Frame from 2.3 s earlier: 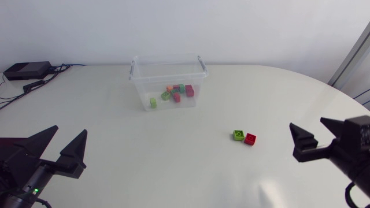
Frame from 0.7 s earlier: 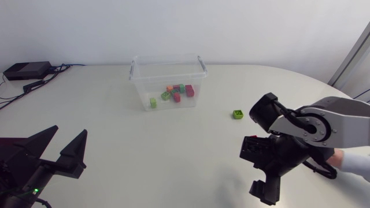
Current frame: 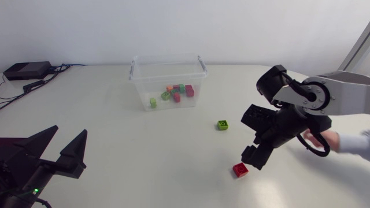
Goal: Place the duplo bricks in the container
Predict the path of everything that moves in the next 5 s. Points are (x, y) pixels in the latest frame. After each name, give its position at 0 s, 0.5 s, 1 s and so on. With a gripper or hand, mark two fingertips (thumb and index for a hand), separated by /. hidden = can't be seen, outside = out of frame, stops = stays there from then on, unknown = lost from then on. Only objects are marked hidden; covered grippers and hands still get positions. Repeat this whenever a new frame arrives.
lime green duplo brick: (223, 125) (223, 125) (223, 125) (223, 125) (223, 125) (222, 118) (220, 92) (203, 39) (187, 50) (187, 73) (185, 92)
red duplo brick: (240, 170) (199, 153) (158, 137) (134, 127) stops
human hand: (307, 138)/(302, 133) (322, 149)/(317, 146) (338, 161)/(333, 158) outside outside outside outside outside outside outside outside
robot's left gripper: (60, 128)/(91, 134) (60, 128)/(91, 134) (60, 128)/(91, 134) (60, 128)/(91, 134) (60, 128)/(91, 134) (60, 128)/(91, 134) (59, 128)/(90, 133) (49, 88)/(81, 89) (89, 96)/(116, 98) (103, 108)/(126, 112) (115, 119)/(136, 124)
robot's right gripper: (243, 165)/(256, 146) (235, 169)/(253, 153) (219, 152)/(238, 138) (212, 134)/(232, 127) (213, 128)/(232, 124) (219, 129)/(227, 127) (216, 95)/(223, 94) (198, 43)/(206, 42) (182, 53)/(190, 52) (179, 66)/(193, 64) (186, 76)/(209, 71)

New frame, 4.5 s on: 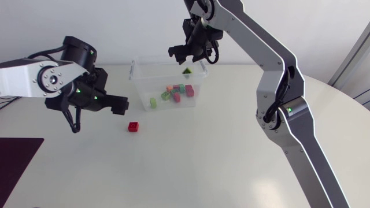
lime green duplo brick: (187, 73) (185, 92) (184, 99) stops
red duplo brick: (134, 127) (134, 127) (134, 127) (134, 127) (134, 127) (130, 87) (139, 59) (150, 68) (155, 86) (158, 97) (158, 97)
robot's left gripper: (103, 108)/(126, 112) (115, 119)/(136, 124) (125, 127)/(144, 133) (126, 129)/(143, 133) (130, 128)/(139, 129) (127, 93)/(135, 93) (135, 53)/(144, 53) (148, 60)/(161, 61) (126, 37)/(151, 38) (66, 38)/(99, 41) (20, 70)/(61, 75)
robot's right gripper: (179, 66)/(193, 64) (186, 76)/(209, 71) (202, 72)/(228, 65) (221, 98)/(247, 92) (237, 116)/(263, 111) (245, 128)/(271, 122) (245, 135)/(271, 128) (245, 139)/(270, 131) (250, 132)/(276, 124) (279, 123)/(309, 115) (296, 123)/(330, 115)

